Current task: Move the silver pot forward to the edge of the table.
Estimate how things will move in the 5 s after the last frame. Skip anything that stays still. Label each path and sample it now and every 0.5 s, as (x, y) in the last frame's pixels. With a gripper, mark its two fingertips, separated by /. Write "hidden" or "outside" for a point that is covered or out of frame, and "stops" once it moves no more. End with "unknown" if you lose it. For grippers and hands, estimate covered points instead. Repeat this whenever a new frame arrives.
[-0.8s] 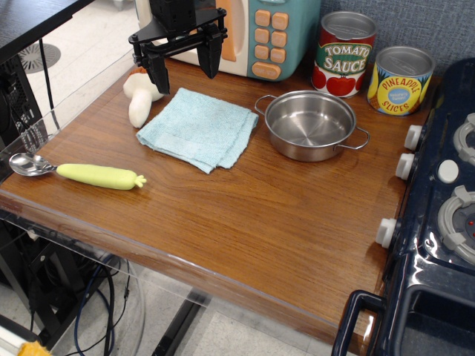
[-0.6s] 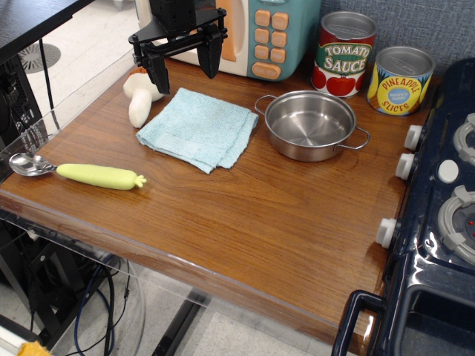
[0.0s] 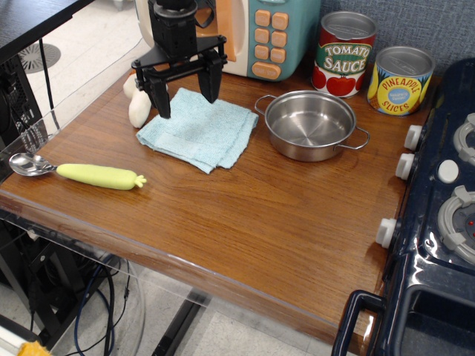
silver pot: (310, 126) (310, 126) (310, 126) (310, 126) (310, 126) (316, 125) (307, 122) (294, 112) (283, 124) (277, 179) (272, 236)
black robot gripper: (165, 118)/(212, 102) (208, 114)/(258, 98) (243, 120)/(295, 106) (261, 141)/(310, 132) (255, 150)/(293, 143) (271, 148)/(288, 143) (263, 140)/(276, 134) (245, 132)/(258, 126) (228, 150)/(242, 143) (220, 204)/(235, 198) (215, 257)/(232, 251)

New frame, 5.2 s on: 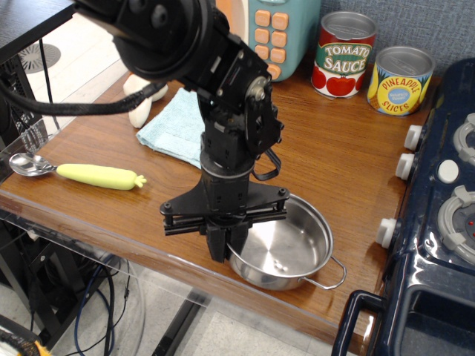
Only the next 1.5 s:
silver pot: (278, 241) (269, 244) stops
black robot gripper: (219, 262)/(236, 257) (199, 267)/(233, 263) (180, 260)/(246, 254) (184, 223)/(258, 215)

